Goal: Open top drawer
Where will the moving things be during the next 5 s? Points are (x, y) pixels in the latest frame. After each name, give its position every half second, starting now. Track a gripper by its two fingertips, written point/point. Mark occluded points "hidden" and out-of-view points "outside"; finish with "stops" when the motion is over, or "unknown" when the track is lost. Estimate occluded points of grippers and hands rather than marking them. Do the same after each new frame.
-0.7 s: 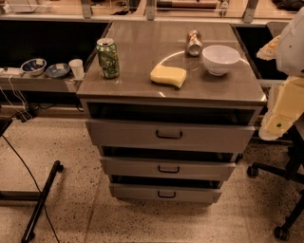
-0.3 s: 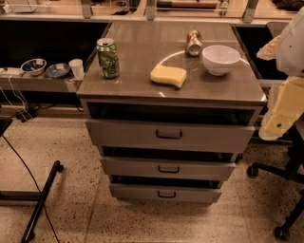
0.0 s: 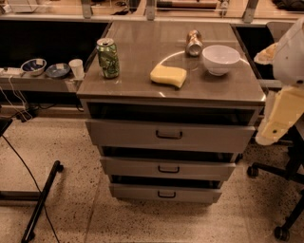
gray top drawer: (170, 130) (170, 130) (170, 130) (170, 130) (170, 130) (170, 130) (170, 130) (170, 135) (170, 141) (170, 144) (170, 145)
robot gripper: (255, 60)/(261, 142) (248, 84)/(258, 166) (238, 97)/(248, 173) (225, 105)/(232, 171) (209, 111)/(212, 168) (207, 117)/(207, 160) (205, 122)/(202, 153) (204, 129)/(203, 149) (202, 137)/(202, 158) (201, 143)/(203, 169) (206, 139)/(208, 155)

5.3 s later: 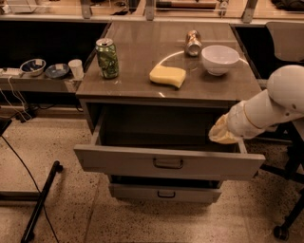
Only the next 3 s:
gray top drawer: (170, 145) (170, 145) (170, 145) (169, 147) (170, 151) (170, 159) (170, 162)
robot gripper: (209, 134)/(210, 138) (200, 134)/(201, 138) (190, 143)/(191, 147) (188, 149)/(191, 153) (189, 156)/(191, 160) (197, 170)/(201, 174) (206, 168)/(210, 174)

